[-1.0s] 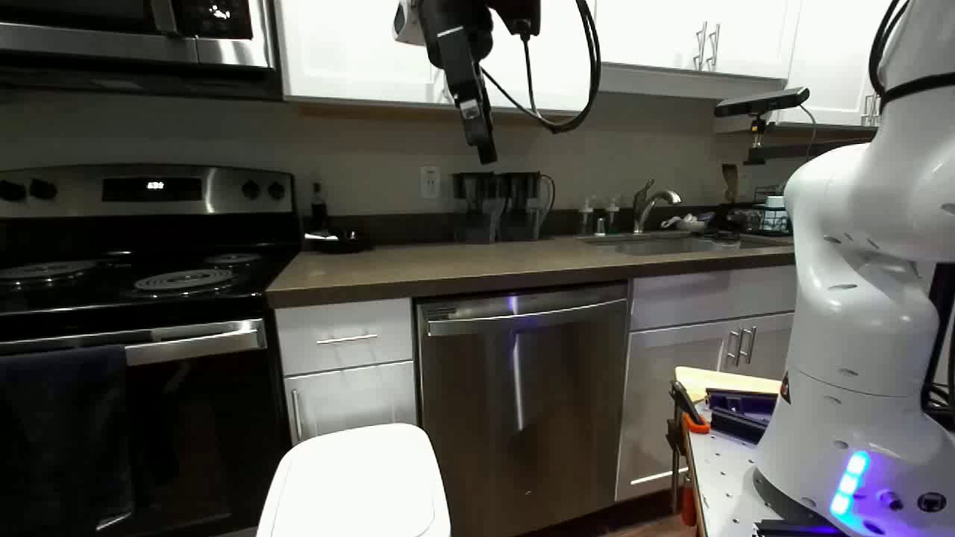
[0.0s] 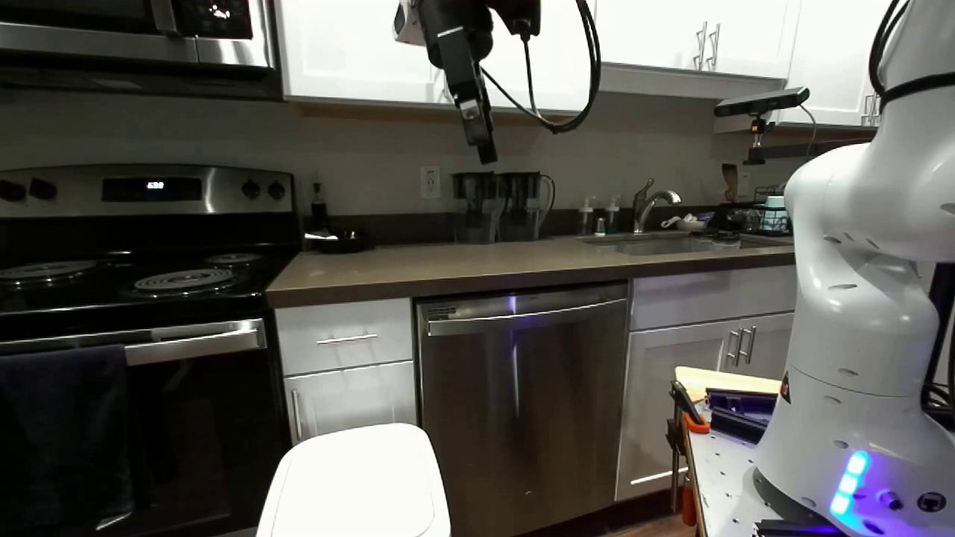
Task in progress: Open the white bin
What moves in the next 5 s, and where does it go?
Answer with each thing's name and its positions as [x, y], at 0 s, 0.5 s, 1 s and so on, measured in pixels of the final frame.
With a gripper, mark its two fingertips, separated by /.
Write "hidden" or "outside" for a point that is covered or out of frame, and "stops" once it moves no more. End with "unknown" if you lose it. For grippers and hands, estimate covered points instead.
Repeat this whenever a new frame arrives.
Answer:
gripper: [491, 162]/[479, 146] [467, 202]/[454, 200] [419, 253]/[410, 266] [384, 300]/[382, 318] [350, 342]/[355, 361] [324, 392]/[331, 410] [323, 446]/[327, 457] [323, 492]/[323, 492] [321, 531]/[321, 532] outside outside

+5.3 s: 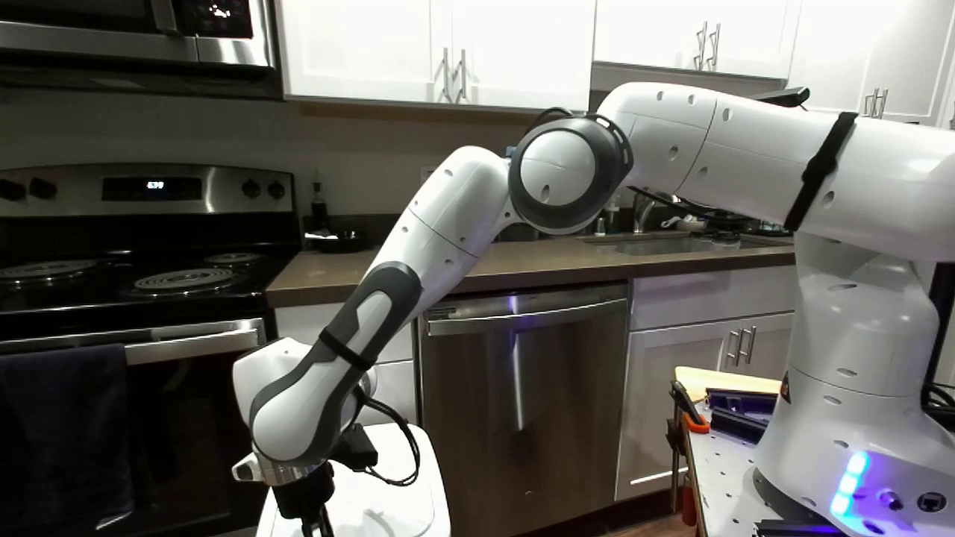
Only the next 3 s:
white bin lid: [354, 494] [353, 485] [352, 473] [351, 443] [350, 413] [349, 397] [349, 397]
gripper: outside outside outside [350, 528]/[350, 529] [381, 468]/[381, 470] [395, 434]/[395, 436] [404, 409]/[407, 423]

